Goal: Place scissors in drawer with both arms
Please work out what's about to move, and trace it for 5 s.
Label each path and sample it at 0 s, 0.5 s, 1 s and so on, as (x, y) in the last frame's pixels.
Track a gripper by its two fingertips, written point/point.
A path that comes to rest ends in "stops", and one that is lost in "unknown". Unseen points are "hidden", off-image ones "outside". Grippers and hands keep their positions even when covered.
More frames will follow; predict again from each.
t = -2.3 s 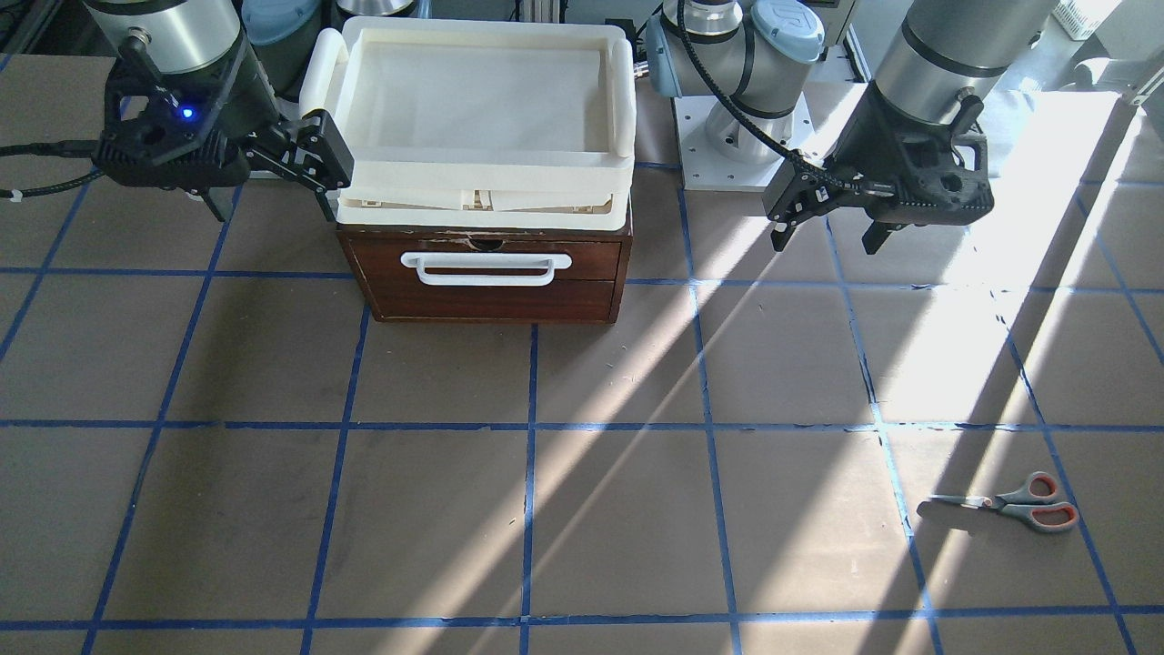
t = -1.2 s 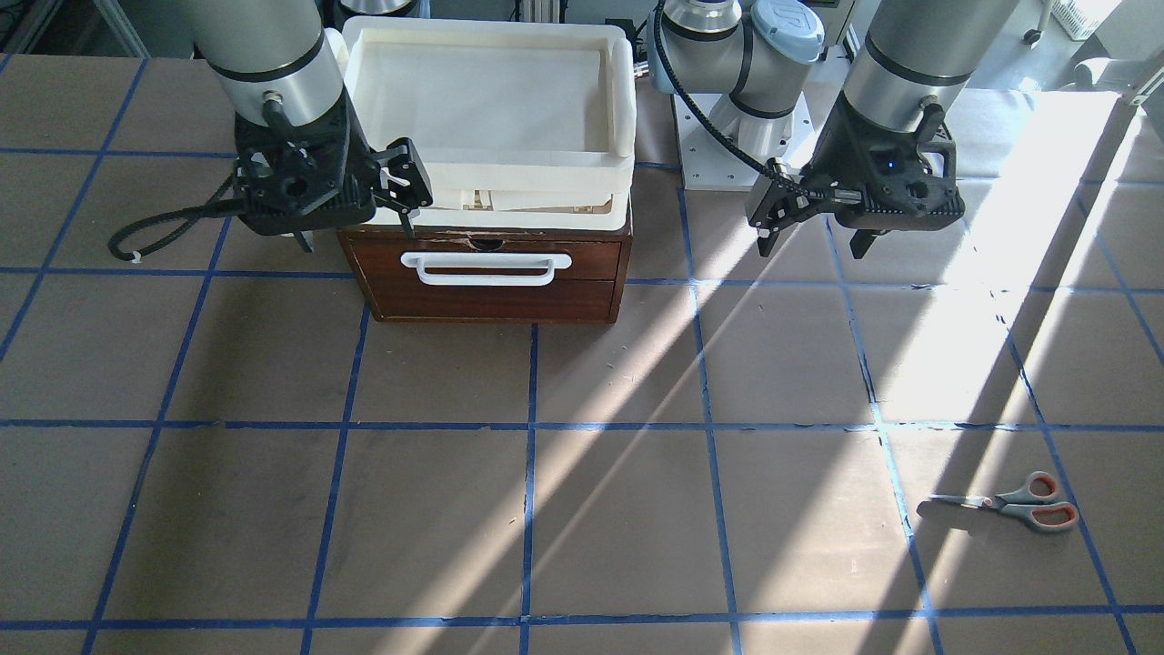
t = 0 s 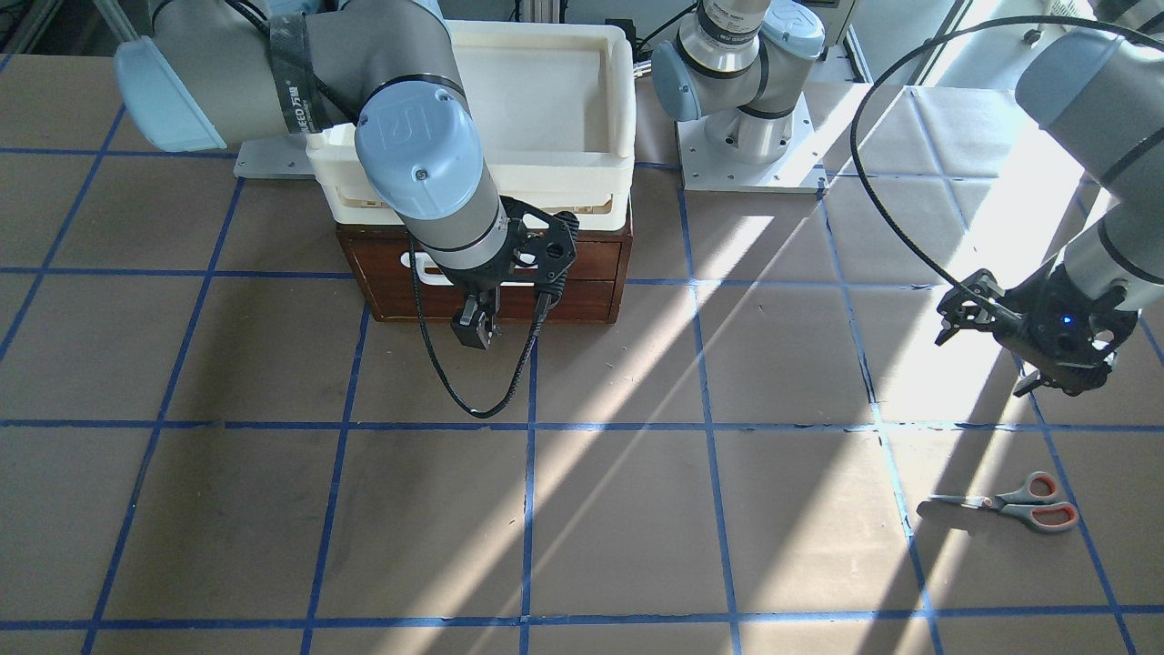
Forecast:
orange-handled scissors: (1017, 506) (1017, 506) (1017, 506) (1017, 506) (1017, 506) (1017, 506) (1017, 506) (1016, 506) (1014, 506) (1003, 501) (961, 475)
wooden drawer with white handle: (486, 251) (486, 251) (486, 251) (486, 251) (486, 251) (486, 253) (486, 256) (485, 270) (483, 289) (482, 308) (481, 315)
robot's left gripper: (1009, 389)/(937, 343) (1044, 442)/(985, 384) (1051, 489)/(1006, 426) (1046, 516)/(1008, 453) (1031, 533)/(996, 469) (1017, 534)/(990, 477) (1014, 534)/(989, 482) (1010, 531)/(993, 494) (1010, 526)/(999, 501) (989, 517)/(978, 491) (940, 492)/(929, 464)
robot's right gripper: (512, 256)/(491, 325) (480, 268)/(481, 338) (482, 279)/(484, 349) (475, 267)/(478, 336) (479, 265)/(482, 331) (486, 265)/(488, 328) (487, 277)/(489, 320) (489, 307)/(490, 341) (485, 350)/(487, 385) (479, 385)/(481, 419) (480, 406)/(482, 439)

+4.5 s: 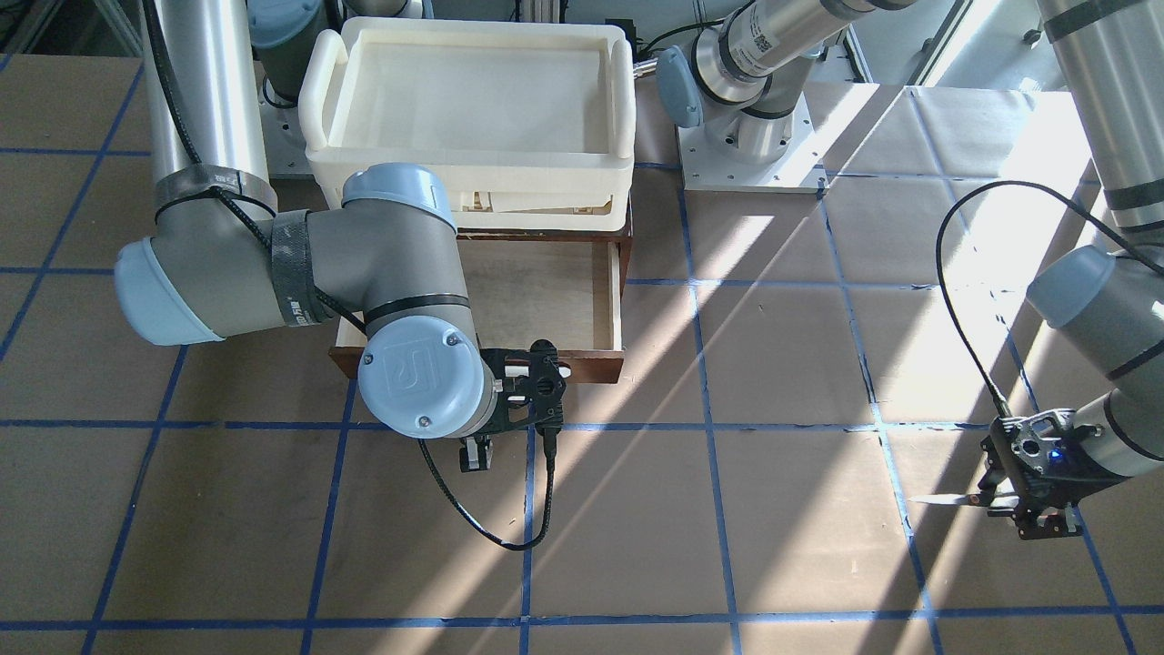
orange-handled scissors: (1004, 502) (962, 476) (920, 450) (863, 431) (795, 402) (723, 369) (646, 342) (567, 317) (548, 314) (543, 322) (542, 331)
robot's left gripper: (990, 518)/(979, 491) (941, 493)/(930, 465) (910, 465)/(900, 435) (869, 445)/(860, 415) (811, 421)/(803, 392) (720, 385)/(716, 355) (610, 352)/(611, 324) (549, 327)/(554, 301) (533, 326)/(538, 301) (527, 331)/(534, 301) (537, 340)/(543, 273)
robot's right gripper: (479, 384)/(481, 418) (480, 406)/(482, 439) (478, 413)/(481, 446) (479, 418)/(482, 452) (464, 364)/(456, 442) (397, 274)/(356, 348) (383, 195)/(312, 245) (380, 187)/(290, 203) (364, 213)/(268, 220) (354, 220)/(257, 219) (355, 222)/(258, 218)

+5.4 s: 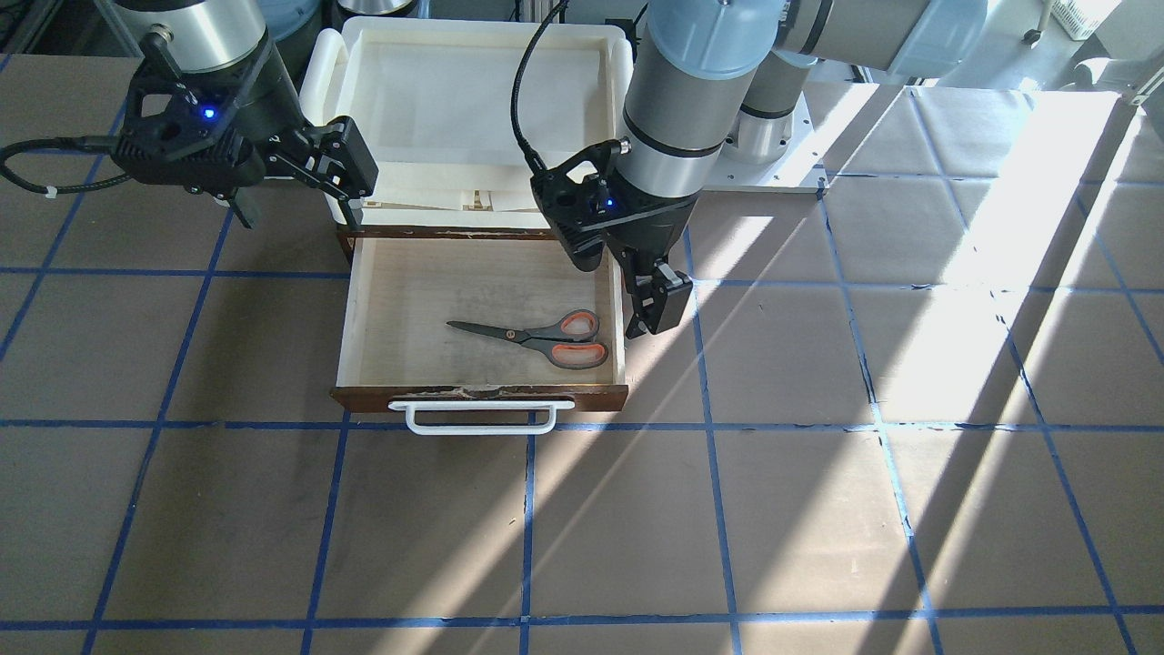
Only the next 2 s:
robot's left gripper: (631, 333)/(590, 267) (780, 318)/(691, 285) (861, 299)/(768, 290) (864, 274)/(774, 267) (869, 261)/(779, 256)

